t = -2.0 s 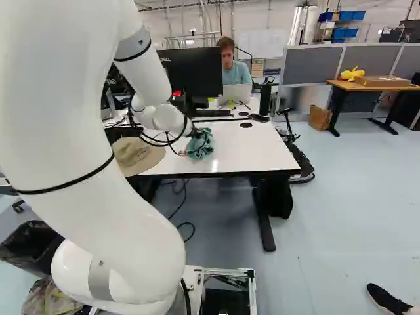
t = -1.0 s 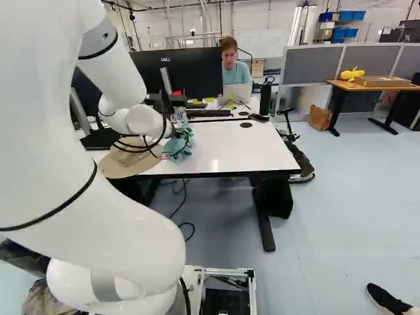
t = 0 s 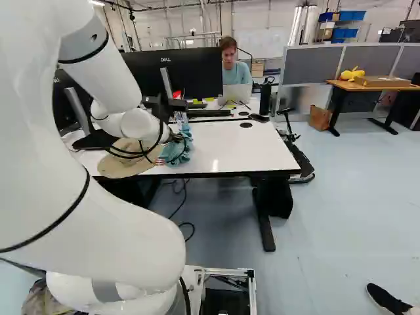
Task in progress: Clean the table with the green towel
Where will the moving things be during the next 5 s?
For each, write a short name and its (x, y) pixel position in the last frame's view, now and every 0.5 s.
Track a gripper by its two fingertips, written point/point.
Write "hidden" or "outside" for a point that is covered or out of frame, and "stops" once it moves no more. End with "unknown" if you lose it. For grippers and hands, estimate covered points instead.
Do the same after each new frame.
green towel: (176, 149) (177, 152) (178, 152) (178, 151) (178, 147) (180, 143) (180, 140) (181, 140) (182, 144) (187, 147) (192, 151)
robot's right gripper: (180, 141)/(182, 141) (182, 144)/(183, 144) (183, 145)/(184, 146) (183, 145)/(184, 146) (182, 140)/(183, 140) (185, 135)/(186, 135) (183, 132)/(184, 132) (183, 132)/(184, 133) (186, 136)/(187, 136) (194, 139)/(195, 139) (200, 145)/(201, 145)

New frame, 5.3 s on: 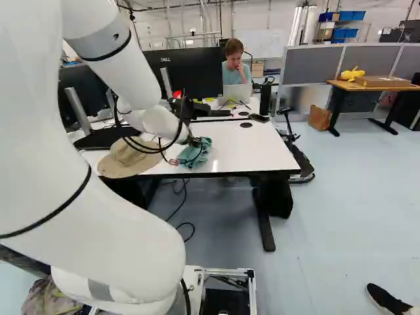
green towel: (195, 153) (194, 155) (193, 158) (191, 160) (194, 165) (202, 165) (207, 160) (208, 154) (207, 148) (202, 150) (199, 154)
robot's right gripper: (200, 146)/(201, 146) (198, 151)/(200, 151) (197, 156)/(198, 156) (195, 159)/(197, 160) (198, 165)/(200, 165) (209, 164)/(211, 165) (212, 158)/(213, 159) (213, 152)/(214, 153) (212, 147)/(213, 148) (204, 148)/(205, 148) (200, 153)/(201, 153)

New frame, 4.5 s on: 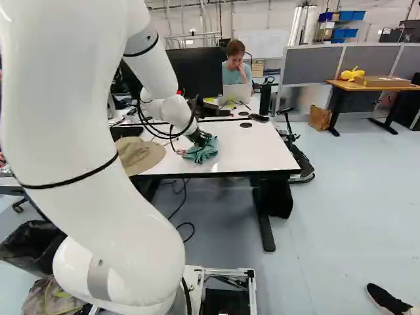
green towel: (202, 150) (199, 154) (199, 159) (205, 160) (211, 157) (214, 151) (212, 147) (208, 145) (206, 142) (198, 138) (191, 142)
robot's right gripper: (204, 148)/(205, 148) (200, 153)/(201, 153) (201, 159)/(202, 159) (211, 160)/(212, 160) (218, 155)/(219, 156) (220, 149)/(221, 150) (215, 145)/(217, 145) (212, 142)/(213, 142) (211, 135)/(212, 136) (202, 131)/(203, 132) (192, 134)/(194, 135)

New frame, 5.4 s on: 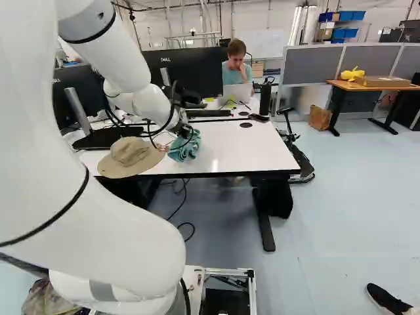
green towel: (185, 146) (183, 148) (183, 150) (183, 150) (188, 142) (196, 135) (202, 129) (205, 125) (207, 121) (207, 130) (207, 135)
robot's right gripper: (188, 138)/(189, 138) (187, 141)/(188, 141) (186, 143)/(188, 144) (186, 143)/(188, 144) (192, 135)/(193, 136) (201, 126)/(202, 127) (208, 123)/(209, 123) (209, 119)/(210, 119) (210, 115)/(211, 116) (208, 113)/(215, 116) (200, 109)/(221, 118)

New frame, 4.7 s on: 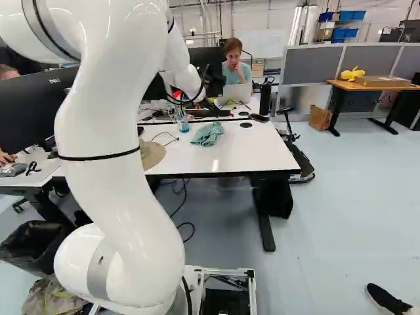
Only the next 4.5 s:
robot's right gripper: (204, 111)/(218, 117) (199, 109)/(219, 118) (195, 111)/(216, 120) (192, 114)/(214, 123) (192, 115)/(214, 124) (193, 118)/(215, 126) (193, 124)/(217, 131) (191, 133)/(217, 137) (186, 141)/(214, 143) (182, 148)/(210, 148)

